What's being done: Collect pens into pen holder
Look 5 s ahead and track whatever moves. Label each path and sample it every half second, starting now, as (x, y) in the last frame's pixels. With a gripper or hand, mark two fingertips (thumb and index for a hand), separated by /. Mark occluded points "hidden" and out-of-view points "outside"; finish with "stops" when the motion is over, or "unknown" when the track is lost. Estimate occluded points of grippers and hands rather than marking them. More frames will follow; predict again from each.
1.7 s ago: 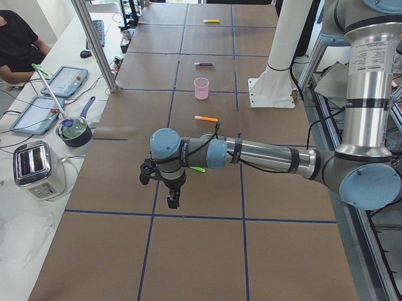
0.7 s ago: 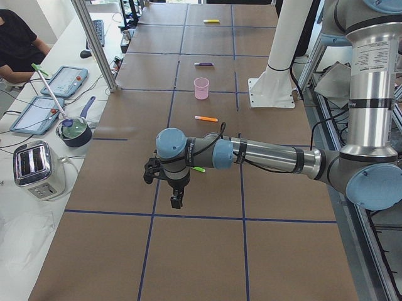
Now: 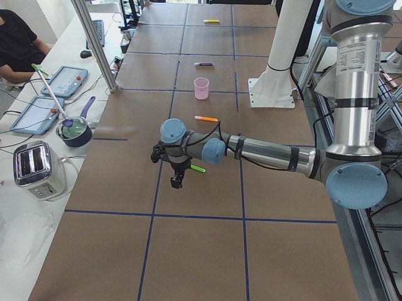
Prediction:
green pen: (193, 167) (193, 167) (193, 167) (193, 167) (192, 164) (190, 158) (187, 151) (190, 125) (193, 94) (195, 73) (196, 67)
robot's left gripper: (179, 190)/(187, 171) (187, 173)/(195, 158) (186, 172)/(194, 158) (187, 172)/(194, 161) (188, 172)/(194, 162) (190, 170)/(192, 166) (187, 157)/(188, 155) (184, 115)/(186, 113) (189, 85)/(192, 84) (195, 70)/(197, 69) (194, 68)/(196, 67)

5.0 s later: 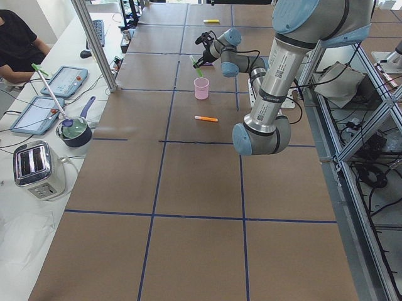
green pen: (196, 66) (198, 74) (201, 83) (202, 87) stops
robot's left gripper: (194, 68)/(196, 66) (194, 73)/(196, 71) (196, 76)/(203, 68) (191, 82)/(199, 74) (190, 89)/(198, 80) (191, 93)/(198, 82) stops
robot's right gripper: (212, 7)/(211, 3) (212, 7)/(211, 3) (212, 7)/(211, 4) (211, 11)/(210, 6) (206, 15)/(206, 10) (207, 21)/(206, 16) (209, 23)/(209, 19) (210, 24)/(210, 20) stops

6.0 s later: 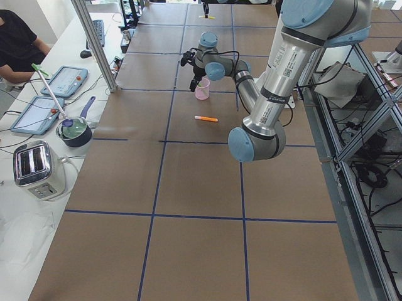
yellow pen: (207, 17) (205, 26) (203, 35) (201, 44) hidden hidden hidden hidden hidden hidden hidden
person's hand: outside outside outside outside outside (4, 4)/(1, 1) (4, 4)/(0, 2) (4, 5)/(1, 3) (8, 10)/(4, 10) (18, 32)/(16, 33) (34, 70)/(38, 73)
robot's left gripper: (193, 92)/(199, 81) (192, 91)/(199, 80) (192, 91)/(199, 80) (191, 93)/(198, 82) (188, 94)/(195, 84) (188, 94)/(194, 83) (188, 96)/(194, 85) (191, 107)/(196, 96) (199, 116)/(204, 105) (203, 121)/(208, 110) (204, 123)/(208, 114)
robot's right gripper: (207, 20)/(206, 19) (201, 18)/(200, 17) (195, 22)/(194, 21) (196, 44)/(196, 43) (203, 61)/(203, 60) (200, 67)/(200, 66) (200, 69)/(199, 67) (201, 67)/(199, 63) (197, 64)/(196, 61) (194, 51)/(194, 49) (195, 47)/(194, 45)

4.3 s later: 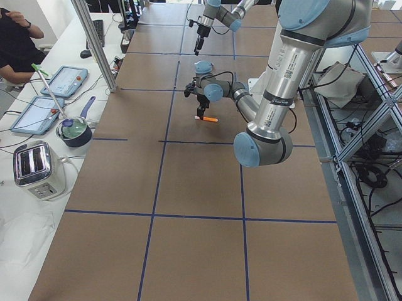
orange pen: (206, 119) (206, 119) (206, 118) (206, 117) (202, 101) (195, 75) (196, 72) (198, 73) (199, 74) (201, 81) (202, 88)
person's hand: (11, 13)/(6, 14) (28, 55)/(29, 57) (34, 69)/(38, 72) stops
robot's left gripper: (201, 118)/(206, 108) (204, 123)/(209, 112) (205, 123)/(208, 116) (206, 120)/(207, 118) (200, 101)/(201, 99) (192, 77)/(193, 75) (197, 73)/(198, 71) (199, 76)/(200, 74) (198, 75)/(199, 72) (197, 75)/(199, 72) (194, 71)/(197, 67)
robot's right gripper: (195, 58)/(194, 55) (194, 48)/(194, 46) (195, 47)/(194, 45) (194, 47)/(194, 45) (194, 46)/(194, 44) (194, 46)/(194, 44) (193, 46)/(193, 44) (193, 46)/(193, 44) (193, 46)/(193, 44) (193, 46)/(193, 44) (195, 53)/(195, 50)

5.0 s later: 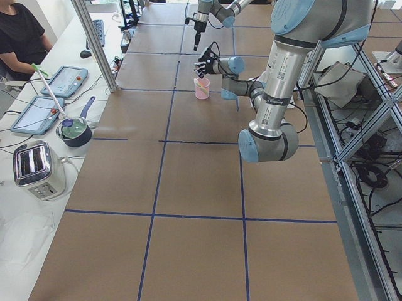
robot's left gripper: (194, 71)/(197, 66) (186, 86)/(193, 76) (185, 94)/(192, 83) (185, 95)/(192, 83) (185, 95)/(192, 83) stops
robot's right gripper: (194, 52)/(195, 49) (196, 62)/(198, 57) (201, 65)/(201, 58) (204, 67)/(203, 59) (204, 67)/(203, 60) (204, 67)/(203, 62) (203, 65)/(203, 64) (200, 62)/(200, 61) (199, 61)/(200, 60) (200, 64)/(200, 64) (197, 66)/(198, 65)

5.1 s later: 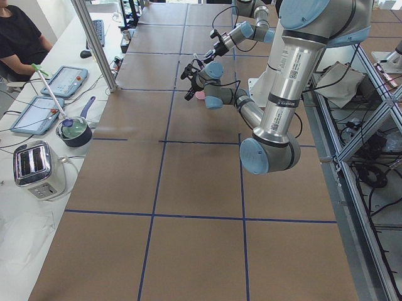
purple pen: (200, 62) hidden hidden hidden (202, 83) stops
robot's left gripper: (186, 98)/(193, 86) (186, 98)/(193, 86) (185, 103)/(193, 92) (179, 127)/(188, 118) (168, 151)/(179, 141) (162, 170)/(173, 155) (167, 182)/(175, 163) (170, 185)/(176, 165) (179, 194)/(183, 174) (184, 201)/(189, 180) (185, 204)/(190, 183)
robot's right gripper: (197, 67)/(197, 66) (197, 70)/(197, 69) (200, 69)/(200, 64) (195, 61)/(194, 55) (191, 42)/(190, 37) (193, 28)/(190, 22) (196, 14)/(193, 8) (201, 5)/(200, 0) (205, 5)/(204, 1) stops

